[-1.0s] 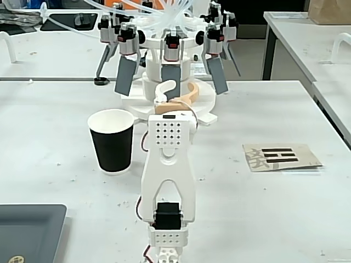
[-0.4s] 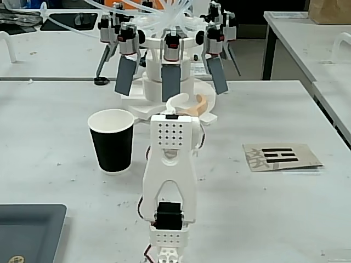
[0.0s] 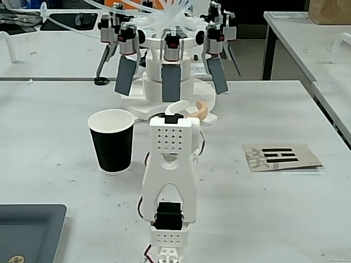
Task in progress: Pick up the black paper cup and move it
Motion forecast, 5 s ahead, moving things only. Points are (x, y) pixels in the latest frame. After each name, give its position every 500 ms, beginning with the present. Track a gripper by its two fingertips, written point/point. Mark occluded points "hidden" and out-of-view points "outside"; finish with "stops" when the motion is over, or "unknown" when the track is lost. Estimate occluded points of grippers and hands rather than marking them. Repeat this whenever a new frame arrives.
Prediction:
white and tan robot gripper: (186, 103)/(200, 104) (187, 113)/(199, 114) (182, 125)/(198, 128) (157, 116)/(199, 119) (111, 121)/(176, 117) (93, 137)/(160, 127) (85, 145)/(150, 133) (78, 139)/(143, 128) (75, 137)/(139, 125) (74, 137)/(135, 125) (87, 131)/(134, 125)

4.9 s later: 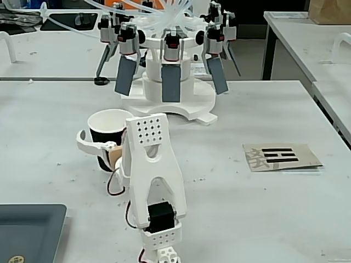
black paper cup: (112, 141) (114, 140) (116, 138) (118, 135) (121, 135) (127, 135) (140, 136) (153, 137) (165, 135) (168, 122) (169, 113)
white and tan robot gripper: (83, 133)/(134, 125) (100, 125)/(134, 125) (108, 123)/(134, 125) (109, 121)/(135, 123) (111, 121)/(138, 123) (117, 121)/(145, 123) (130, 120)/(158, 123) (143, 120)/(171, 123) (154, 117)/(182, 120) (158, 106)/(184, 108) (160, 97)/(185, 100)

